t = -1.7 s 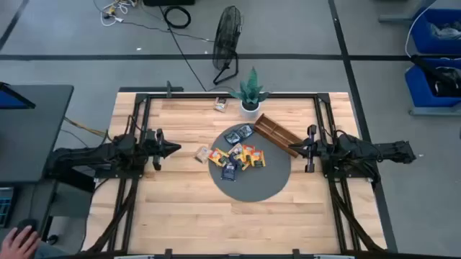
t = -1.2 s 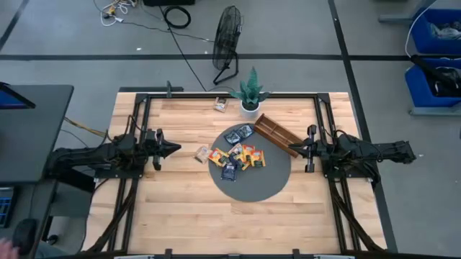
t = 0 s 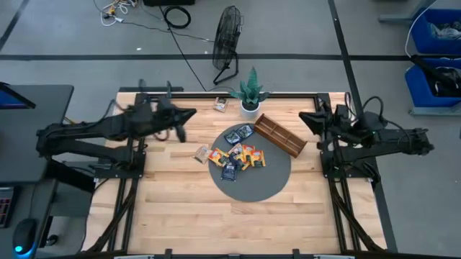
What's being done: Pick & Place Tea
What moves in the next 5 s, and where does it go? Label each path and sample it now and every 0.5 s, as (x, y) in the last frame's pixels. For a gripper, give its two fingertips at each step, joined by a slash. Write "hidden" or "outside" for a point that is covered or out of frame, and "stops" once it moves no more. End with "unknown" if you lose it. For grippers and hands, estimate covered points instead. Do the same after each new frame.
beige tea packet: (220, 104) (220, 104) (220, 104) (220, 104) (220, 104) (220, 104) (219, 105) (216, 106) (215, 105) (217, 95) (228, 92)
robot's left gripper: (197, 109)/(198, 110) (205, 106)/(213, 112) (207, 104)/(216, 112) (211, 104)/(221, 110) (212, 104)/(223, 109) (212, 105)/(221, 109) (210, 108)/(216, 110) (211, 111)/(211, 111) (206, 110)/(206, 110) (208, 99)/(208, 99) (223, 94)/(223, 94)
robot's right gripper: (296, 115)/(296, 114) (287, 115)/(288, 110) (278, 119)/(281, 112) (278, 117)/(280, 110) (272, 118)/(275, 112) (269, 119)/(272, 113) (269, 119)/(272, 113) (269, 119)/(272, 113) (269, 119)/(272, 113) (270, 116)/(273, 111) (257, 109)/(261, 105)

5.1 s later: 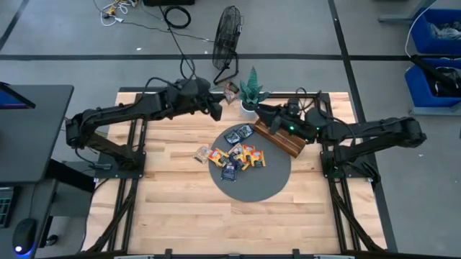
beige tea packet: (230, 92) (233, 94) (235, 96) (235, 97) (235, 98) (235, 100) (237, 103) (237, 104) (236, 105) (240, 101) hidden
robot's left gripper: (224, 97)/(224, 97) (226, 98)/(226, 98) (229, 100)/(229, 100) (229, 100)/(229, 100) (229, 101)/(229, 101) (229, 100)/(229, 100) (230, 104)/(230, 104) (230, 104)/(230, 104) (229, 105)/(229, 105) (227, 103)/(228, 105) (218, 100)/(224, 107)
robot's right gripper: (253, 108)/(257, 104) (238, 103)/(243, 99) (234, 98)/(240, 95) (236, 98)/(236, 98) (234, 102)/(234, 101) (233, 105)/(236, 101) (248, 100)/(254, 93) (242, 102)/(248, 95) (237, 103)/(241, 100) (240, 99)/(240, 99) (273, 104)/(273, 104)

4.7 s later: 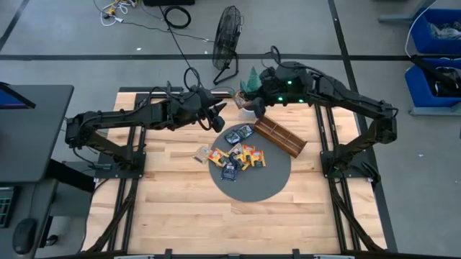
beige tea packet: (241, 99) hidden hidden hidden hidden (271, 120) stops
robot's left gripper: (223, 100)/(226, 104) (218, 99)/(224, 107) (219, 101)/(226, 109) (221, 103)/(227, 111) (221, 103)/(227, 111) (221, 104)/(227, 111) (220, 104)/(227, 111) (219, 106)/(225, 113) (204, 121)/(211, 128) (195, 141)/(202, 146) (199, 147)/(205, 153)
robot's right gripper: (246, 96)/(246, 96) (279, 112)/(279, 112) (271, 121)/(271, 121) (269, 117)/(269, 117) (268, 120)/(268, 120) (269, 118)/(270, 117) (270, 119)/(274, 114) (268, 116)/(273, 109) (279, 114)/(284, 107) (273, 116)/(278, 109) (266, 120)/(270, 113)

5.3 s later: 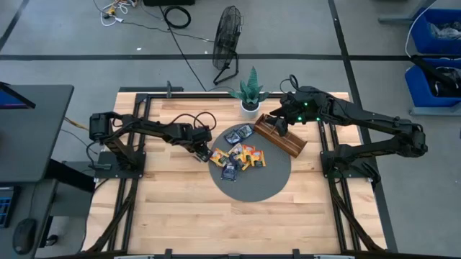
beige tea packet: (202, 154) (203, 147) (211, 123) (210, 111) (217, 115) (230, 121) (234, 121) (233, 119) (233, 118) (239, 118) (252, 119)
robot's left gripper: (198, 149)/(204, 153) (200, 149)/(200, 149) (211, 117)/(211, 118) (210, 108)/(210, 108) (217, 113)/(217, 114) (231, 119)/(231, 119) (233, 118)/(233, 118) (232, 117)/(233, 117) (232, 117)/(232, 119) (236, 116)/(235, 124) (229, 117)/(228, 126)
robot's right gripper: (265, 121)/(269, 114) (265, 120)/(269, 114) (261, 120)/(265, 115) (255, 109)/(255, 110) (236, 112)/(232, 117) (235, 113)/(229, 119) (239, 116)/(232, 120) (239, 116)/(233, 119) (237, 116)/(236, 116) (244, 108)/(244, 108) (262, 117)/(262, 117)

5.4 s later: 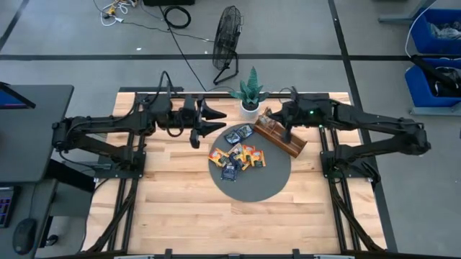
robot's left gripper: (227, 116)/(226, 124) (227, 118)/(227, 126) (227, 123)/(227, 130) (227, 123)/(227, 130) (227, 123)/(227, 130) (227, 123)/(227, 130) (223, 128)/(224, 134) (209, 137)/(214, 140) (209, 150)/(217, 155) (210, 154)/(219, 158) (213, 156)/(217, 157)

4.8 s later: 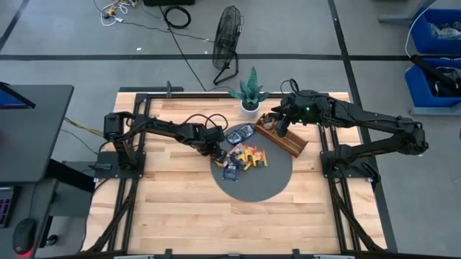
yellow tea packet: (220, 157) (222, 156) (223, 141) (225, 120) (225, 111) (225, 111) (230, 110) (252, 107) (290, 127) (299, 128) (300, 129)
robot's left gripper: (212, 154)/(218, 158) (215, 157)/(215, 157) (216, 148)/(216, 148) (221, 115)/(221, 115) (220, 111)/(220, 111) (221, 111)/(221, 111) (220, 110)/(222, 111) (210, 108)/(215, 112) (209, 107)/(214, 112) (209, 108)/(215, 112) (207, 114)/(213, 119)
robot's right gripper: (268, 114)/(271, 110) (268, 114)/(271, 110) (268, 113)/(271, 110) (251, 114)/(254, 110) (229, 114)/(234, 112) (230, 109)/(233, 109) (231, 107)/(231, 107) (256, 102)/(256, 102) (297, 124)/(297, 124) stops

